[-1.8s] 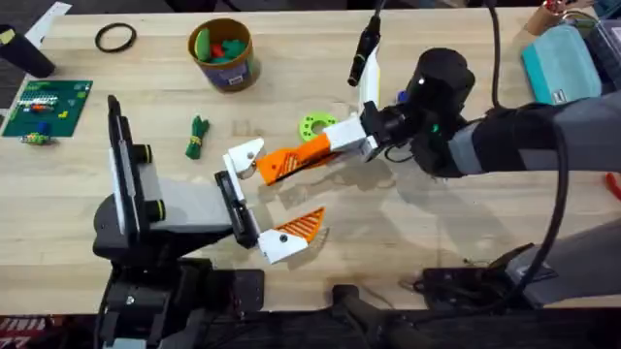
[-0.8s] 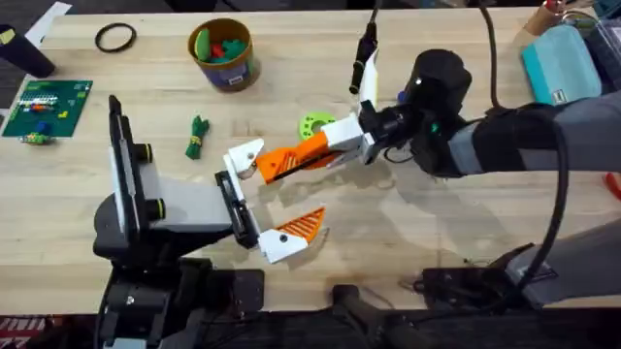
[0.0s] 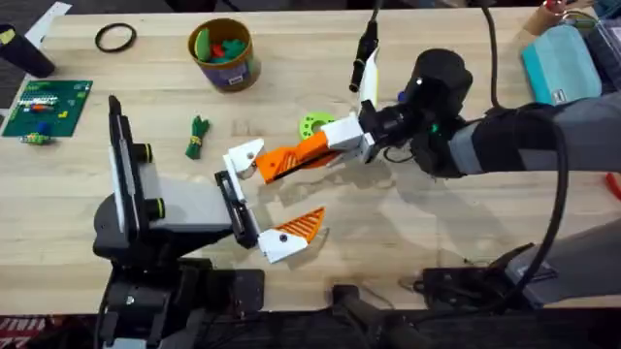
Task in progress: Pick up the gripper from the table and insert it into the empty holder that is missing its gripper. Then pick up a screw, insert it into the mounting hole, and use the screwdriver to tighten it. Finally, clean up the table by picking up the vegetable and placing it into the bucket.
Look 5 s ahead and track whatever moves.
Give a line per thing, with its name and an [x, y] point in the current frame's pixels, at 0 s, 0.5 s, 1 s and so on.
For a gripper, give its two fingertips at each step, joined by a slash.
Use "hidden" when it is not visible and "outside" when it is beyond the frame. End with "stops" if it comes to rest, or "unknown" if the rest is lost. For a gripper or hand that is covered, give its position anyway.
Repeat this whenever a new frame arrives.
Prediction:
orange ribbed gripper finger: [282, 162] [280, 157] [277, 155] [277, 156] [277, 158] [274, 159] [269, 158] stops
robot's right gripper: [298, 156]/[298, 156] [293, 151]/[293, 151] [289, 151]/[289, 151] [294, 154]/[294, 154] [292, 155]/[292, 155] [289, 158]/[289, 158] [282, 154]/[282, 154] [280, 151]/[280, 151] [280, 150]/[280, 150] [278, 147]/[278, 147] [274, 146]/[274, 146]

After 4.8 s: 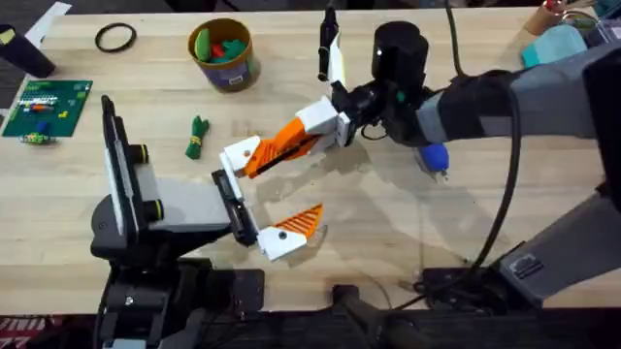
robot's right gripper: [277, 147]/[277, 147] [272, 145]/[272, 145] [272, 145]/[272, 145] [269, 143]/[269, 143] [269, 143]/[269, 143] [269, 144]/[269, 144] [266, 143]/[266, 143] [263, 140]/[263, 140] [267, 145]/[267, 145] stops

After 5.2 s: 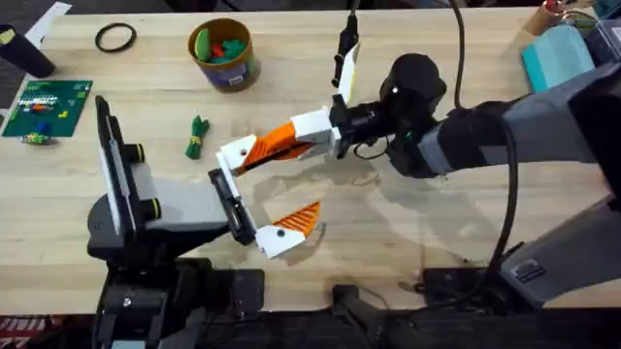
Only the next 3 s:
orange ribbed gripper finger: [261, 150] [260, 150] [262, 152] [265, 153] [267, 156] [272, 161] [276, 166]
robot's left gripper: [294, 154]/[321, 204] [293, 153]/[320, 202] [294, 154]/[321, 205] [297, 157]/[322, 208] [306, 168]/[326, 223] stops
robot's right gripper: [267, 144]/[267, 144] [265, 143]/[265, 143] [268, 145]/[268, 145] [270, 148]/[270, 148] [260, 147]/[266, 167] [268, 133]/[274, 156] [266, 89]/[275, 113]

